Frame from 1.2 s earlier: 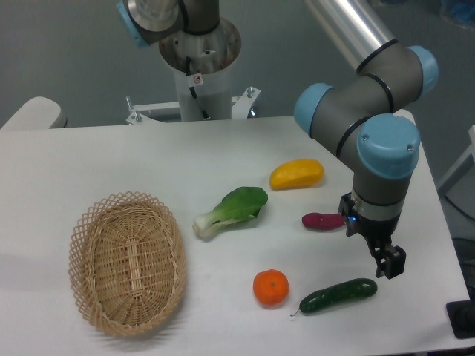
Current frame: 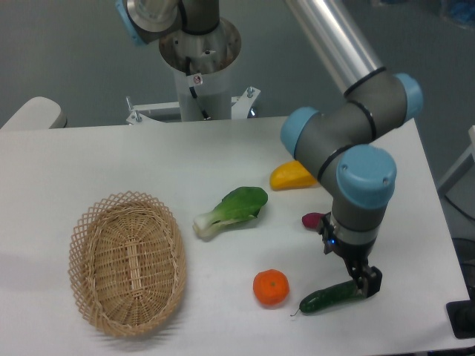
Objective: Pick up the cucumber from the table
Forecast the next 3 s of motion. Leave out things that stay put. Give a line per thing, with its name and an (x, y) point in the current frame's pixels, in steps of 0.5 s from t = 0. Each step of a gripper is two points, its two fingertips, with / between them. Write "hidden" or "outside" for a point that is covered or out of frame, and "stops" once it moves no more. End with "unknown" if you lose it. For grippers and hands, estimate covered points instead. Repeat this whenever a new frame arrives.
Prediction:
dark green cucumber: (338, 295) (338, 295) (338, 295) (341, 295) (344, 294) (336, 284) (319, 264)
gripper: (354, 289)/(327, 252) (361, 304)/(341, 266) (355, 307)/(335, 271) (348, 300)/(336, 280) (346, 293)/(343, 286) (345, 287)/(341, 280) (328, 263)/(322, 256)

